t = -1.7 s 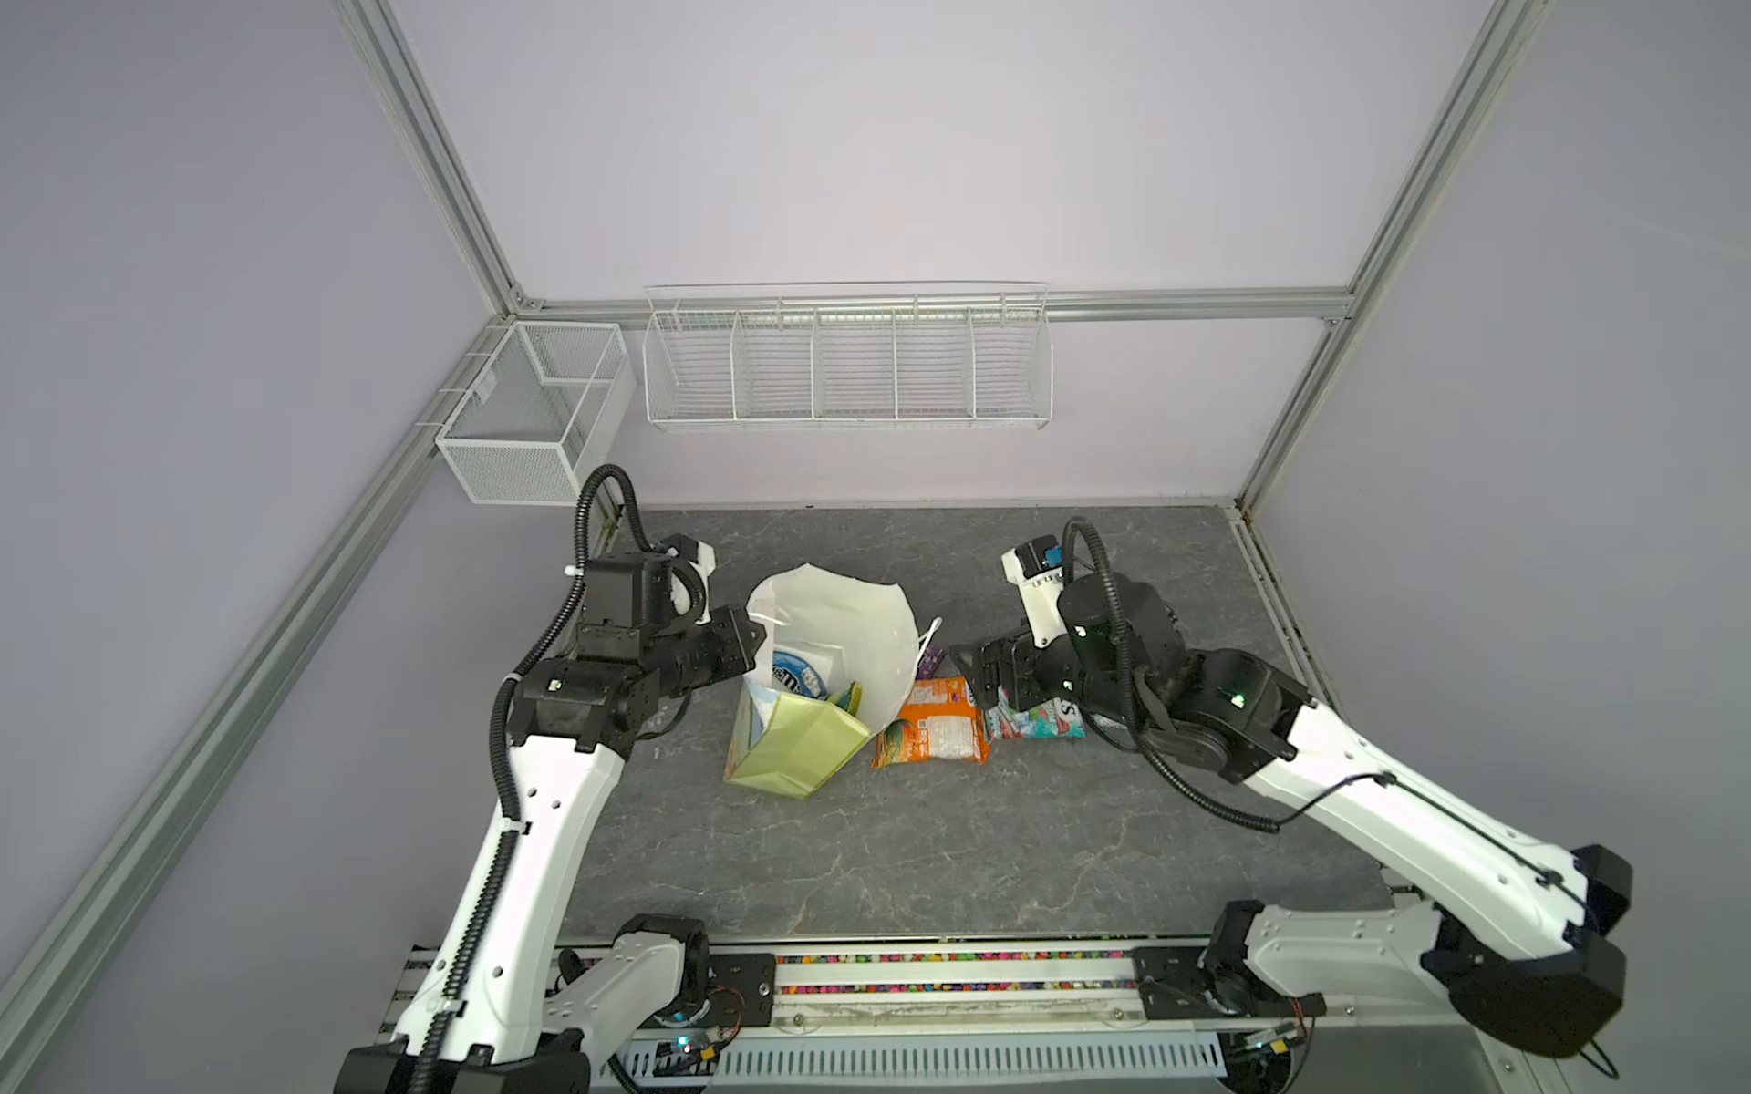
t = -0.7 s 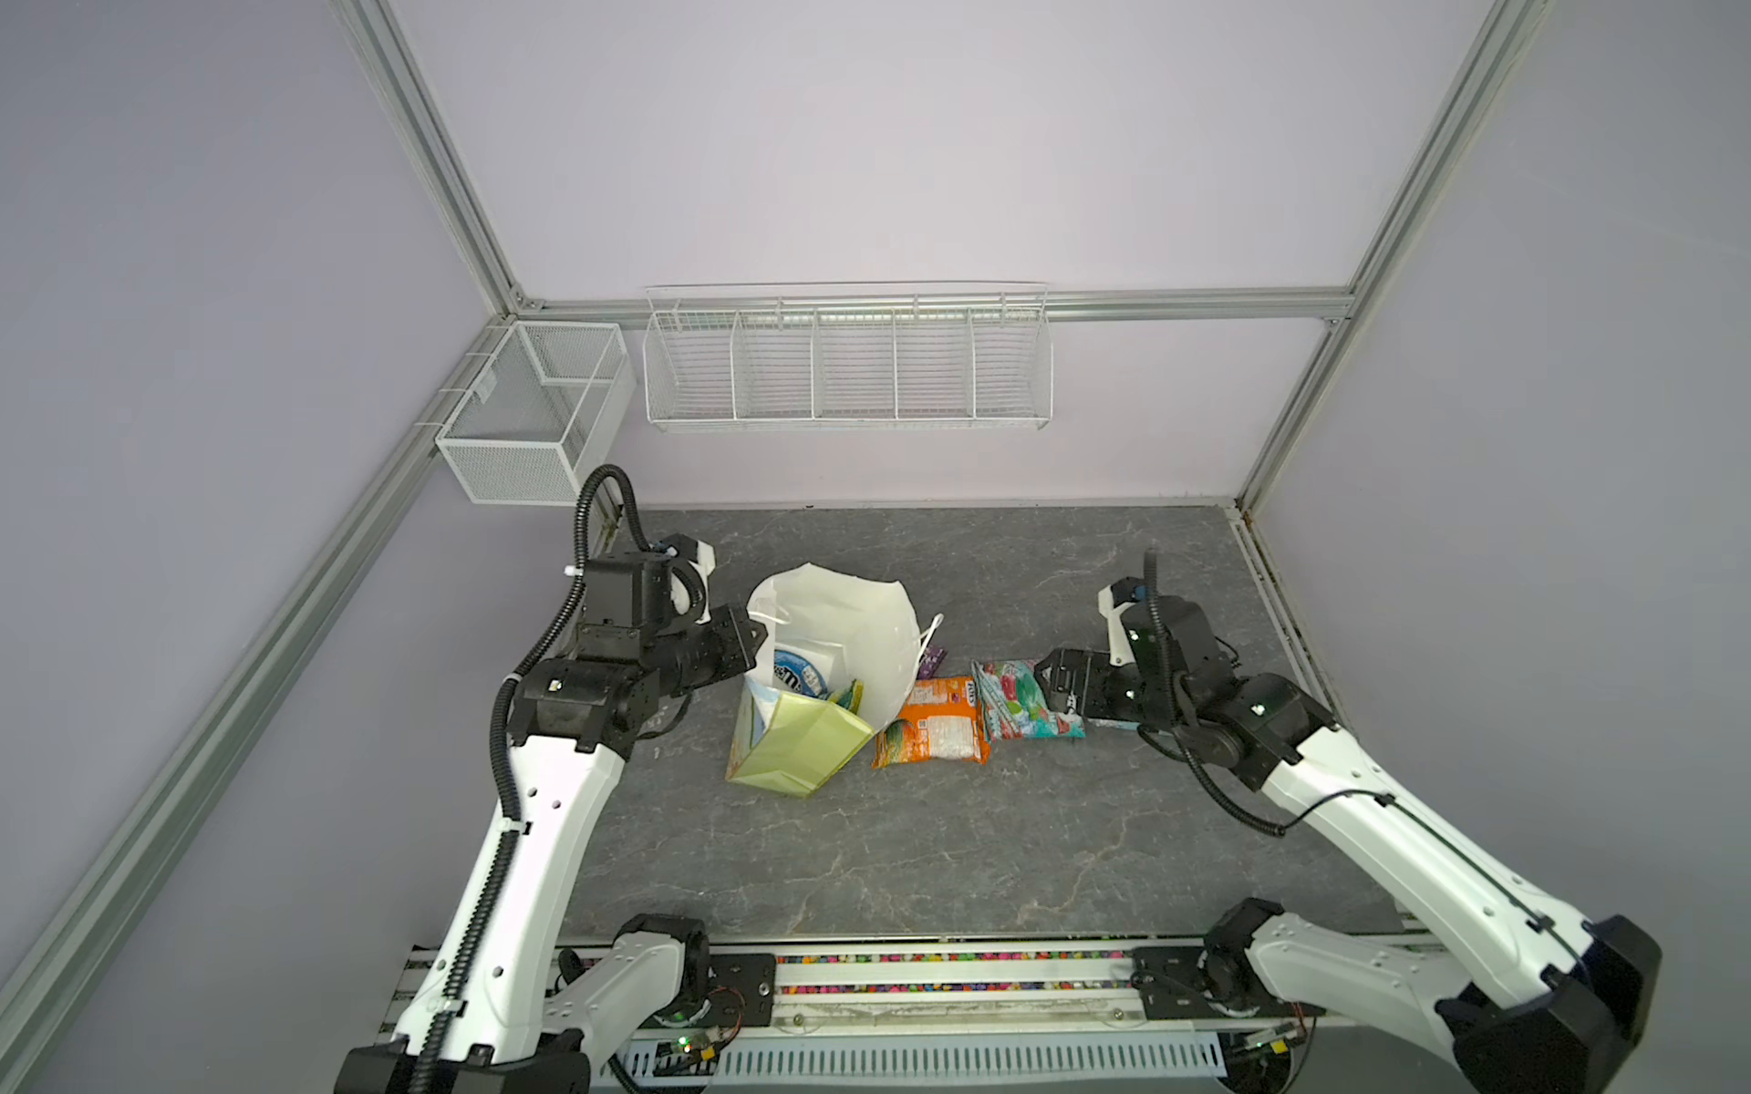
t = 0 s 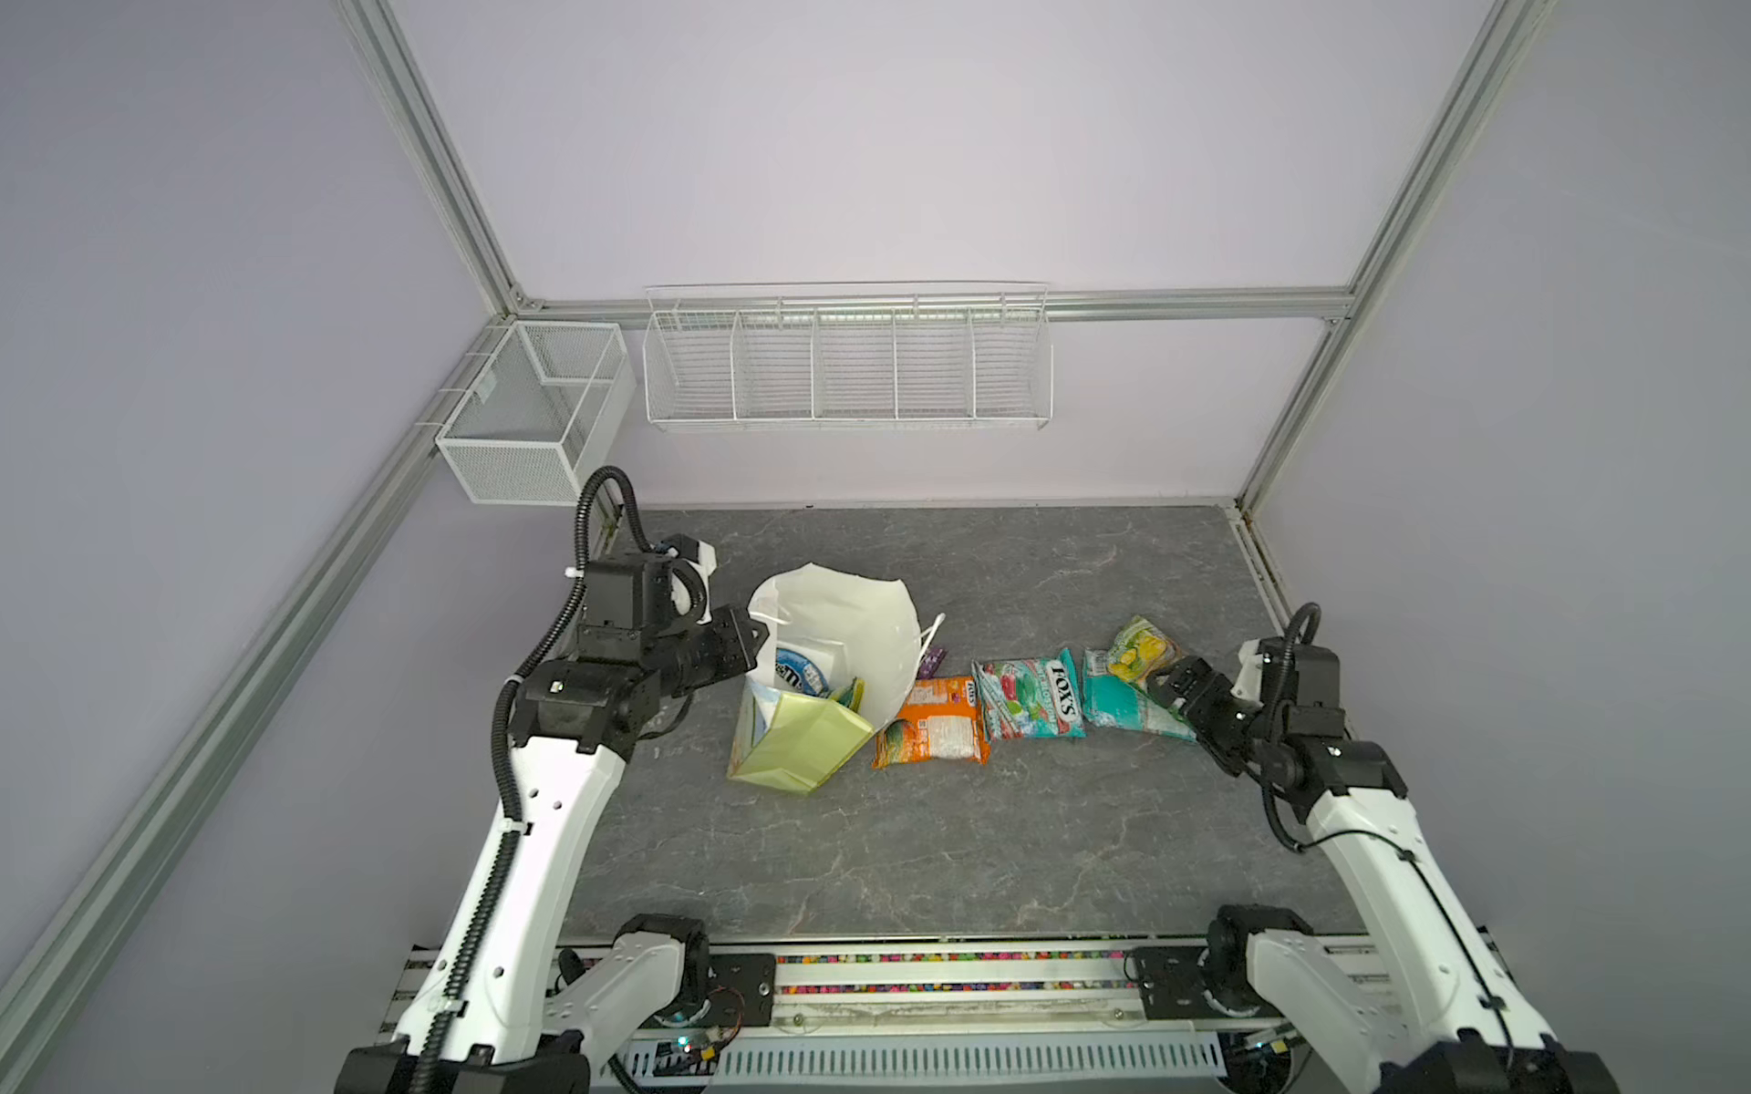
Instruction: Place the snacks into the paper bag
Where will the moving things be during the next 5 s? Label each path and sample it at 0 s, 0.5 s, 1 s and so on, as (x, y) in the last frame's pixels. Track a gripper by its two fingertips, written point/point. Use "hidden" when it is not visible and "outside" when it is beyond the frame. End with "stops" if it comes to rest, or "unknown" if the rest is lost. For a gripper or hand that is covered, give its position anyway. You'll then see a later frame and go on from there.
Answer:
green and yellow snack packet: (1157, 670) (1157, 670) (1157, 670) (1157, 670) (1159, 670) (1161, 669) (1162, 665) (1166, 656) (1179, 643) stops
robot's right gripper: (1155, 673)/(1197, 720) (1201, 685)/(1217, 740) (1211, 684)/(1218, 736) (1205, 683)/(1203, 729) (1201, 686)/(1197, 715) (1197, 685)/(1192, 701) (1193, 693)/(1192, 695) (1200, 669)/(1199, 670) (1206, 618)/(1206, 619) (1201, 623)/(1202, 624) (1183, 621)/(1184, 622)

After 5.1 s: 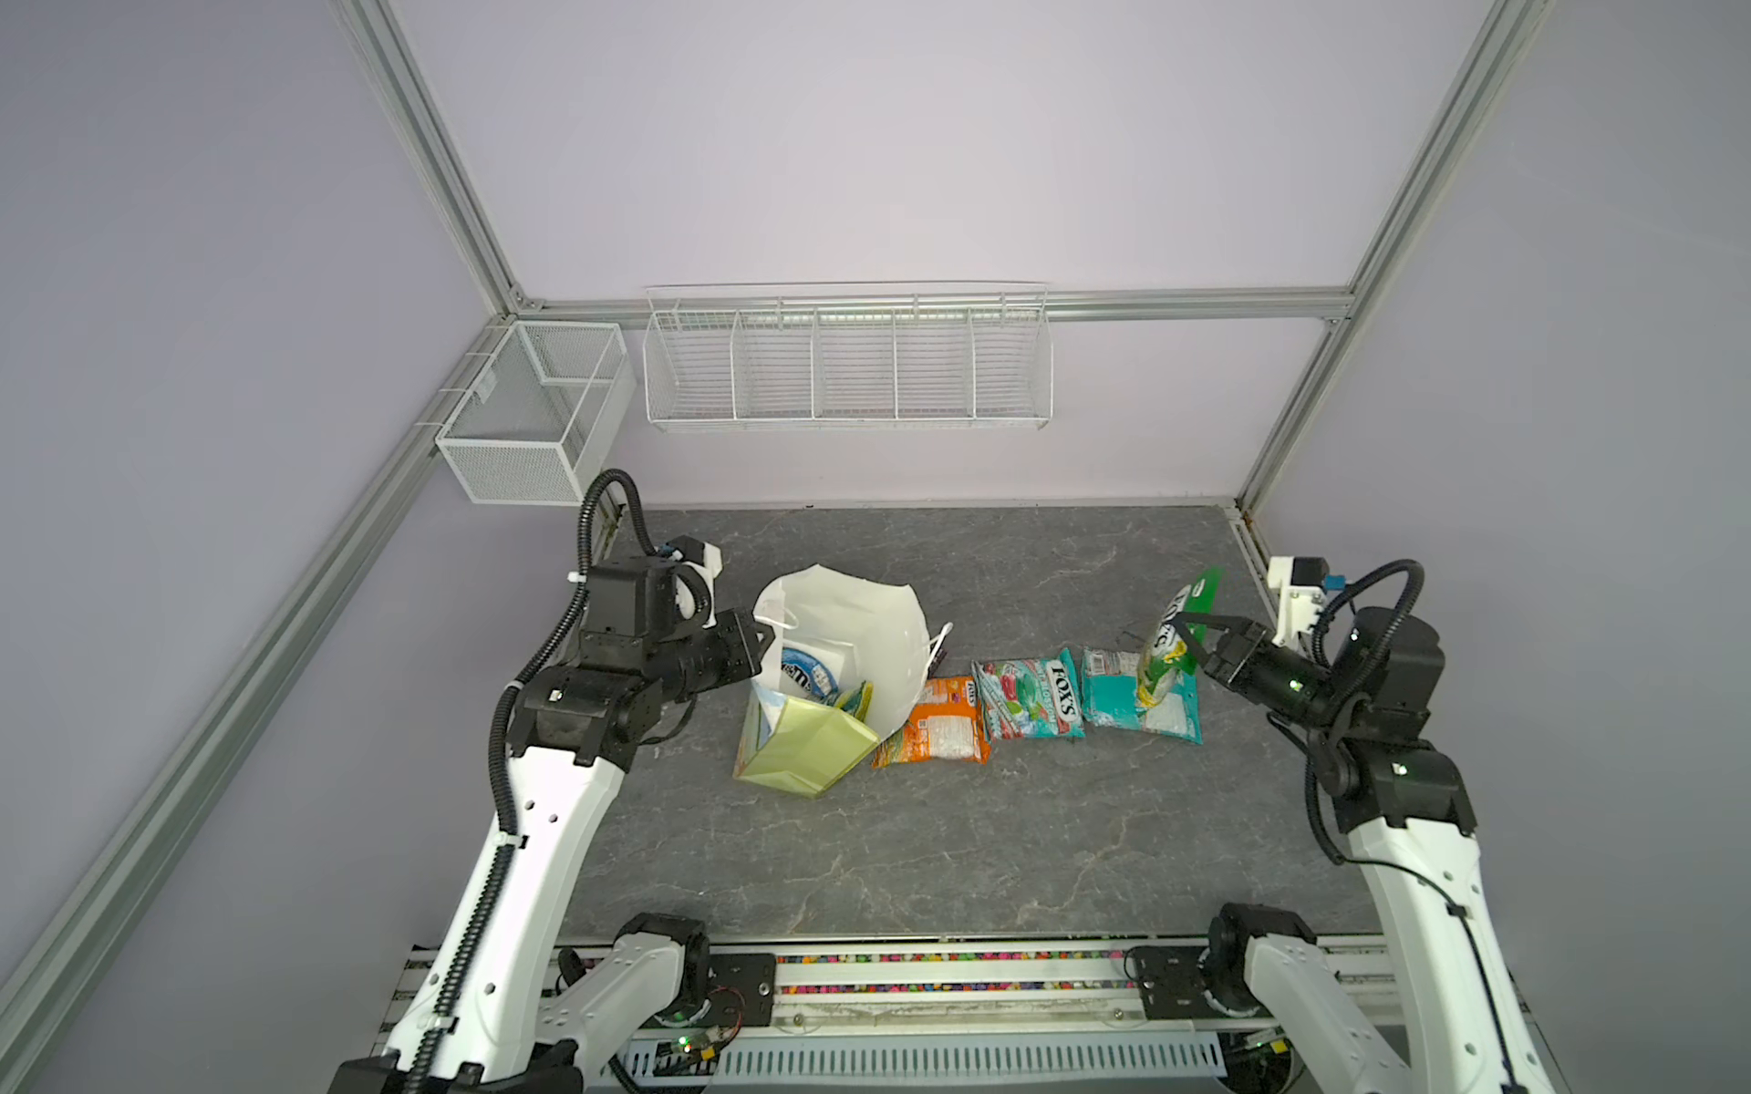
green and yellow snack packet: (1176, 640) (1149, 624) (1103, 614) (1069, 593) (1028, 581) (984, 577) (952, 572) (927, 569) (905, 562) (891, 570) (878, 583)
robot's right gripper: (1180, 619)/(1180, 619) (1153, 609)/(1154, 609) (1098, 606)/(1099, 607) (1073, 583)/(1074, 583) (1025, 565)/(1026, 564) (981, 568)/(982, 568) (945, 565)/(946, 564) (924, 558)/(925, 557) (904, 548)/(906, 548) (891, 550)/(893, 550) (871, 566)/(872, 566)

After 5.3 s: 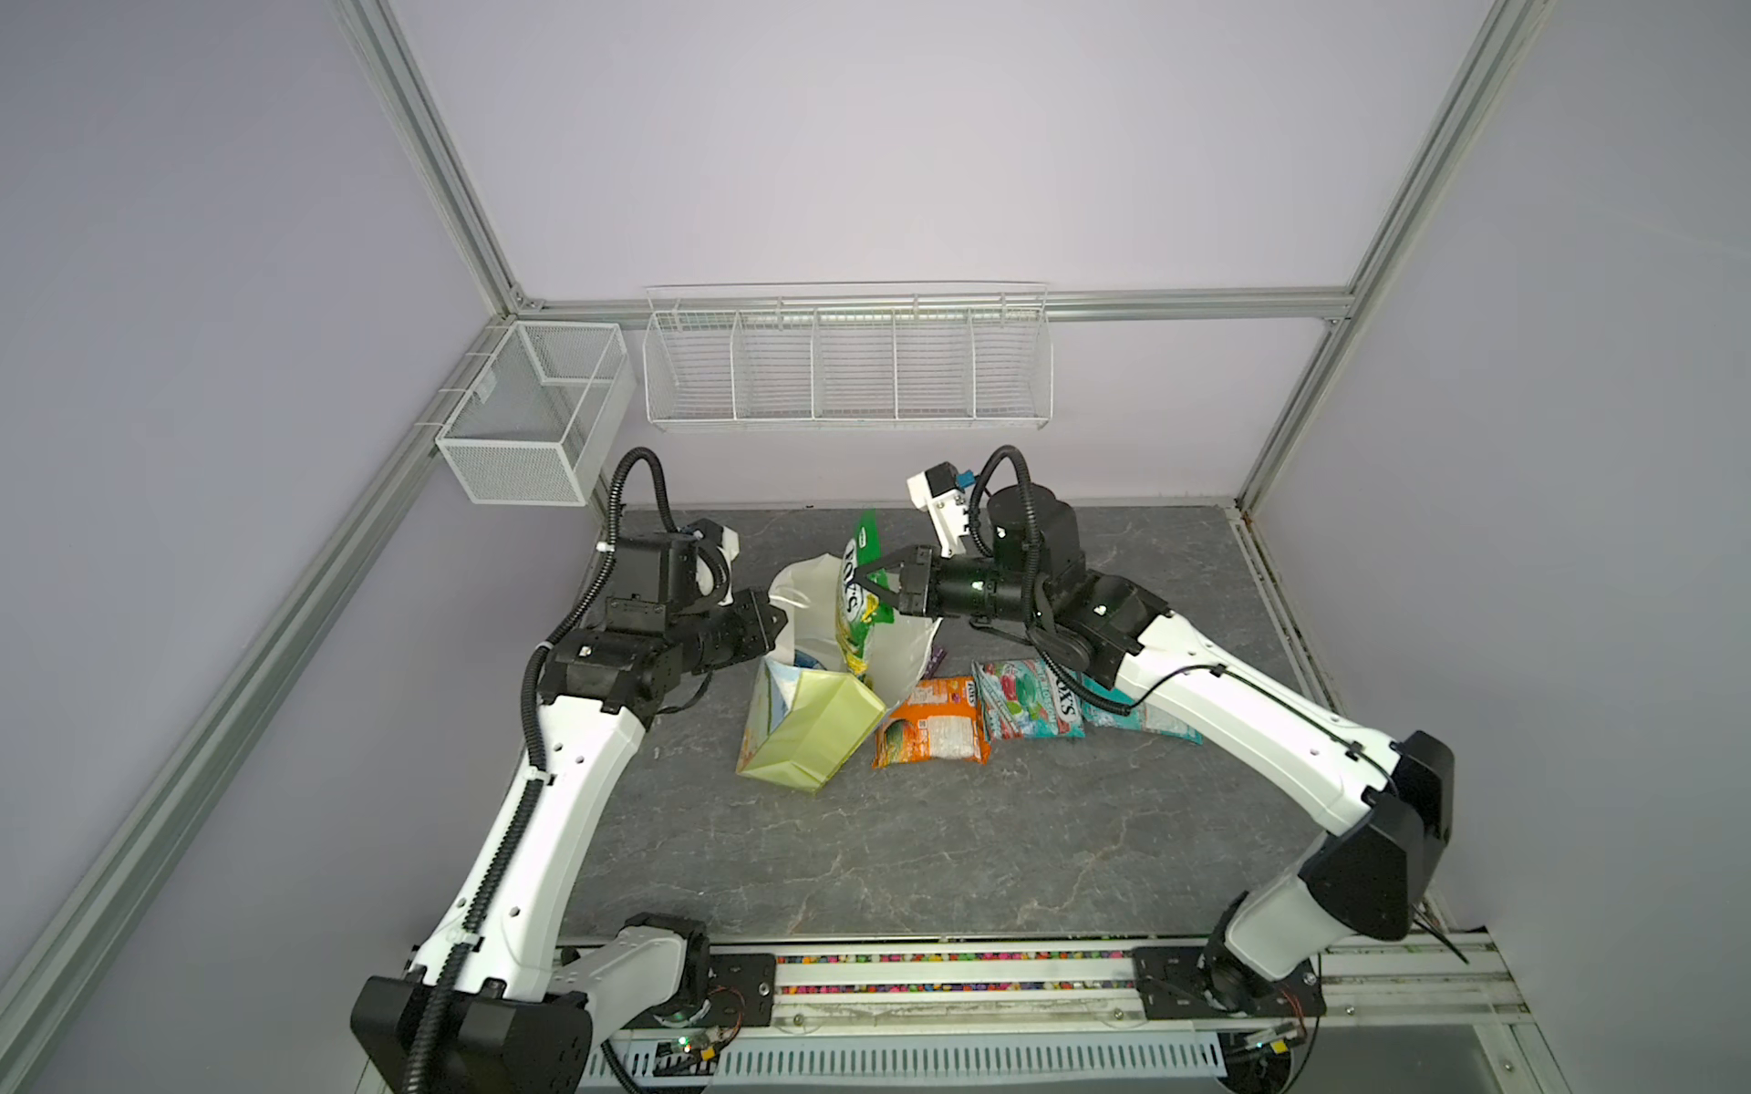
green and yellow snack packet: (862, 593) (854, 602) (823, 665) stops
robot's right gripper: (855, 571)/(856, 572) (842, 578)/(844, 578) (829, 579)/(847, 584) (872, 571)/(900, 571) (972, 587)/(1012, 588) (1041, 604)/(1086, 614) (1096, 646)/(1136, 669) (1152, 680)/(1179, 720) (1179, 706)/(1194, 753) (1180, 716)/(1189, 762) (1183, 703)/(1186, 739)

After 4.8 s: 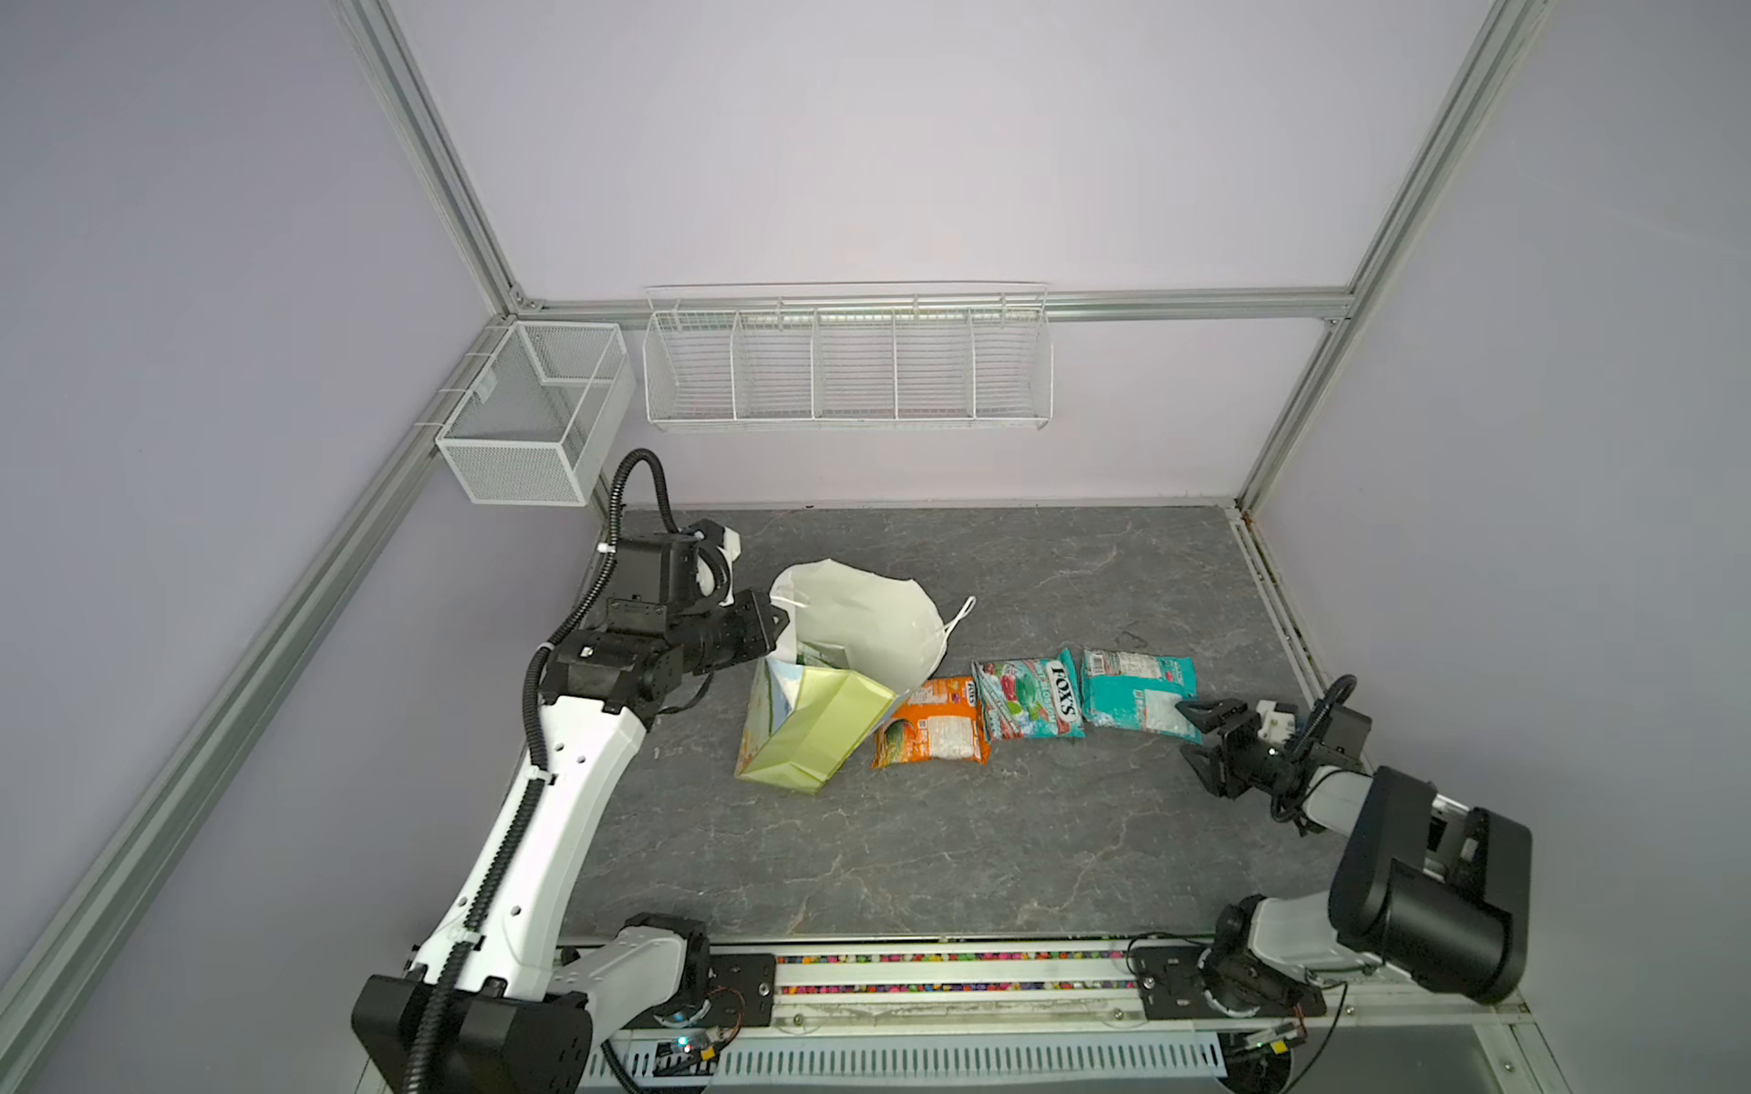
teal snack packet: (1138, 695) (1135, 686) (1135, 684) (1141, 686) (1146, 683) (1150, 681) (1155, 682) (1163, 685) (1171, 690) (1175, 687) (1172, 674)
robot's right gripper: (1181, 707)/(1186, 746) (1182, 704)/(1184, 729) (1181, 711)/(1181, 717) (1185, 717)/(1186, 718) (1191, 697)/(1192, 699) (1189, 688)/(1190, 689) (1191, 681)/(1192, 683) (1191, 674)/(1192, 675) (1191, 672)/(1192, 673) (1195, 668)/(1196, 669) (1194, 654)/(1195, 655)

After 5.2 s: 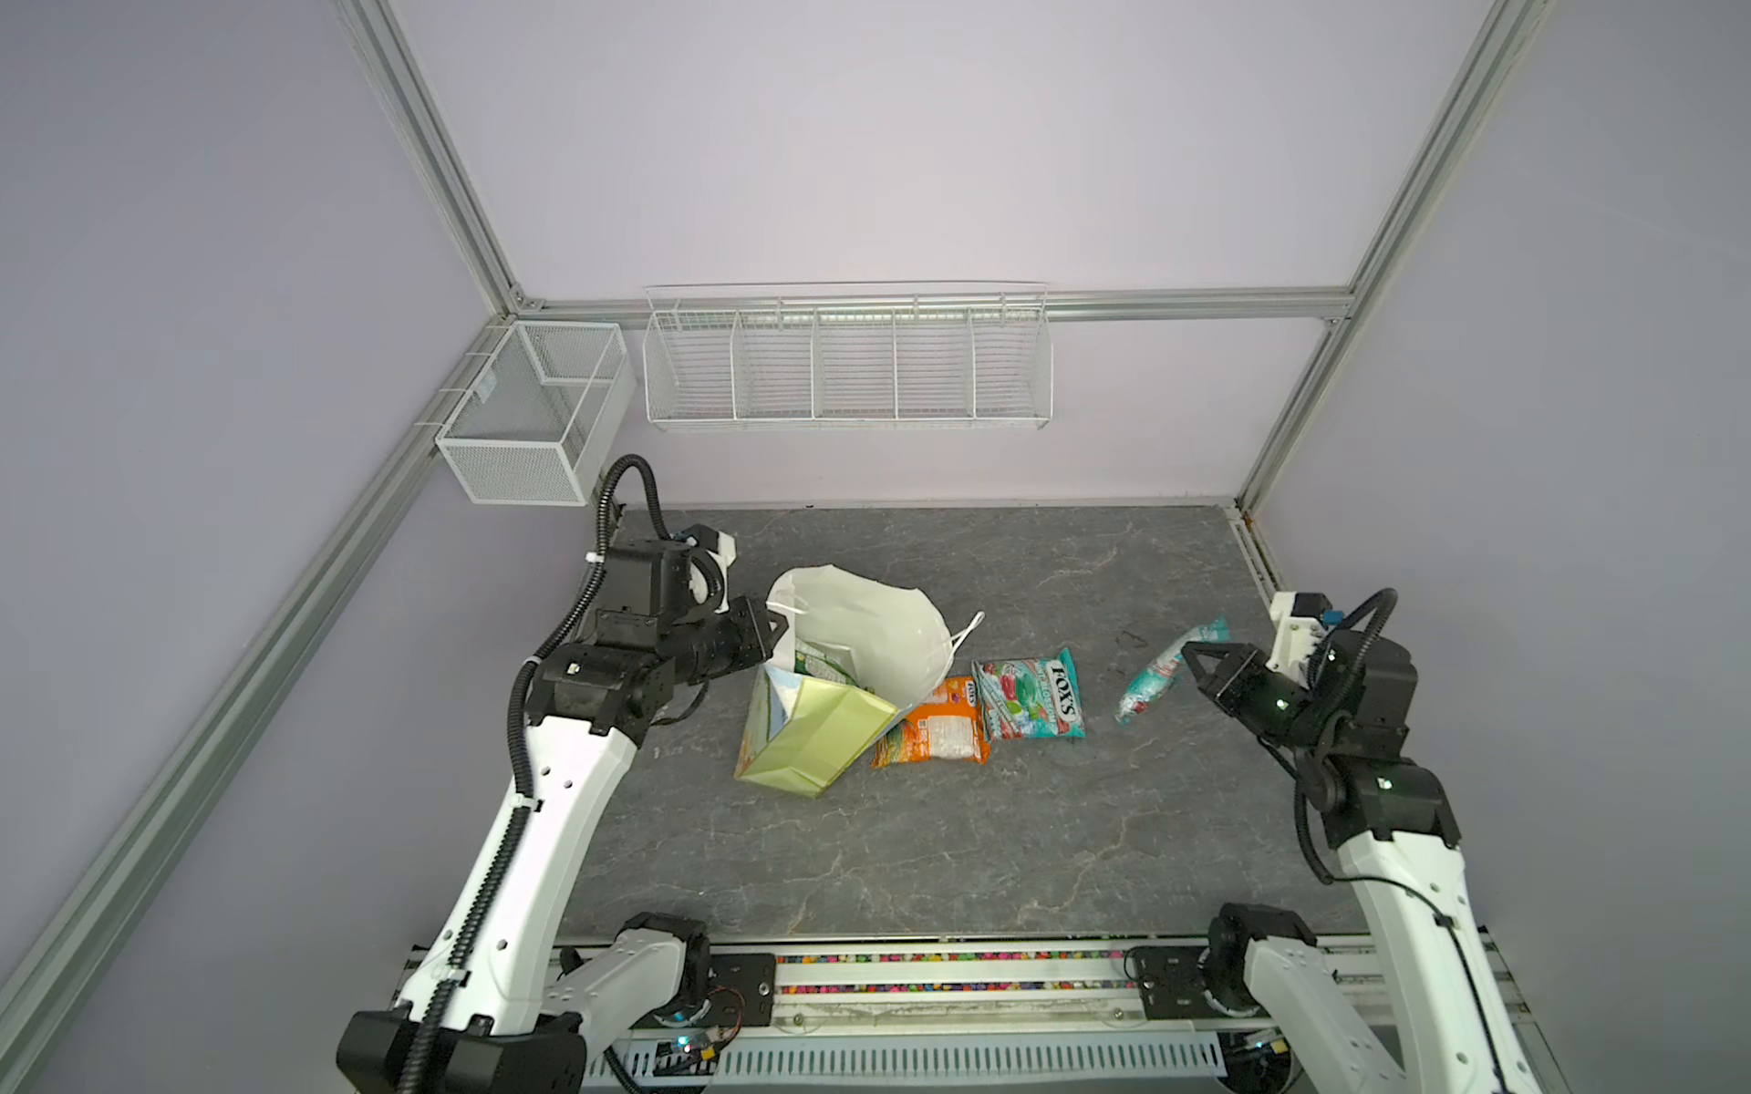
teal snack packet: (1168, 667) (1157, 656) (1138, 651) (1127, 645) (1110, 632) (1084, 622) (1047, 614) (998, 608) (967, 595) (932, 593) (887, 603)
robot's right gripper: (1190, 646)/(1191, 647) (1175, 631)/(1176, 632) (1157, 625)/(1158, 626) (1144, 620)/(1145, 620) (1129, 609)/(1130, 609) (1095, 598)/(1096, 598) (1056, 593)/(1057, 592) (1006, 587)/(1007, 586) (974, 574)/(975, 573) (935, 569)/(937, 568) (885, 572)/(886, 571)

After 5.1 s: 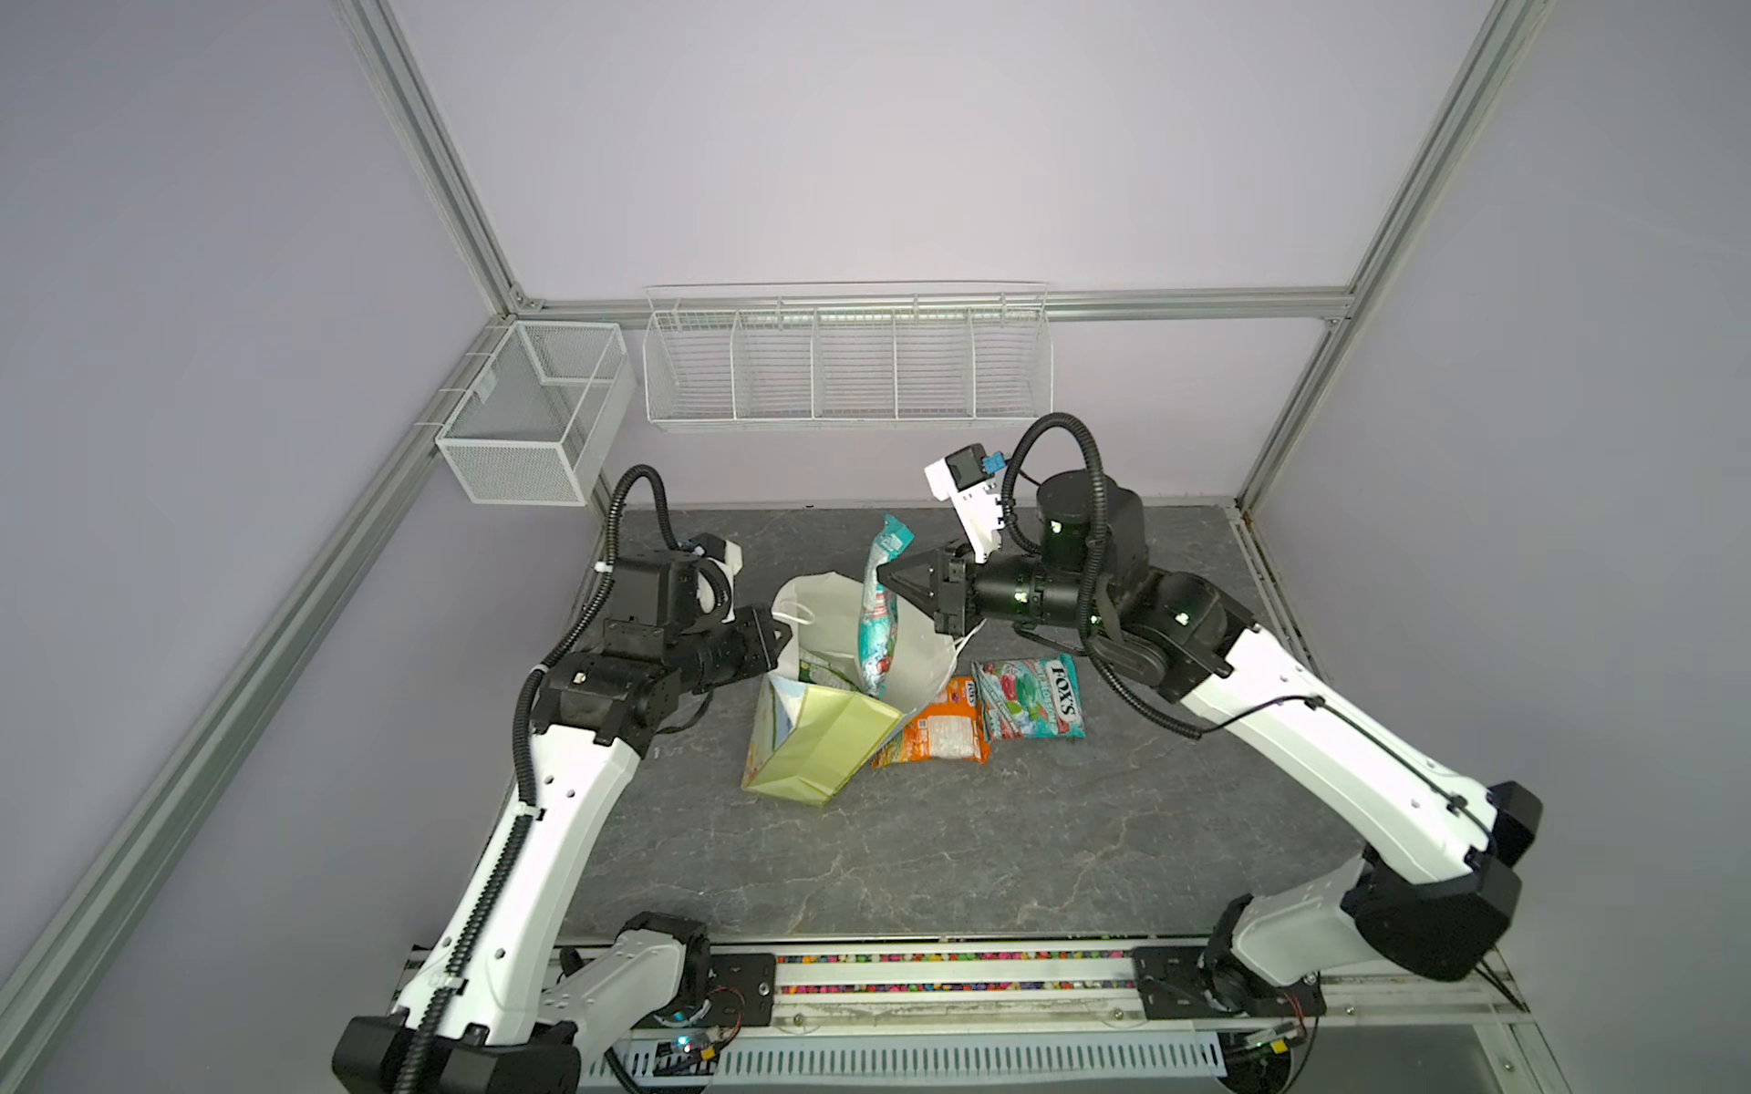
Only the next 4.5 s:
green and yellow snack packet: (832, 684) (832, 684) (832, 684) (828, 688) (826, 689) (826, 689) (826, 689) (826, 691) (814, 698) (799, 700)
teal snack packet: (881, 604) (859, 613) (849, 613) (864, 651) (878, 678) (878, 678) (878, 678) (888, 672) (860, 678) (823, 682)
robot's left gripper: (787, 632)/(789, 632) (788, 632)/(789, 632) (788, 632)/(789, 632) (788, 634)/(789, 633) (787, 635)/(789, 635) (787, 635)/(789, 635) (787, 635)/(789, 635) (781, 627)/(790, 625) (758, 613)/(791, 603) (760, 601)/(771, 598)
robot's right gripper: (878, 572)/(879, 571) (853, 578)/(854, 577) (846, 578)/(847, 577) (835, 580)/(861, 570) (892, 579)/(934, 565) (961, 621)/(1016, 625) (952, 640)/(980, 644) (944, 616)/(946, 616) (922, 630)/(923, 630) (887, 629)/(888, 628)

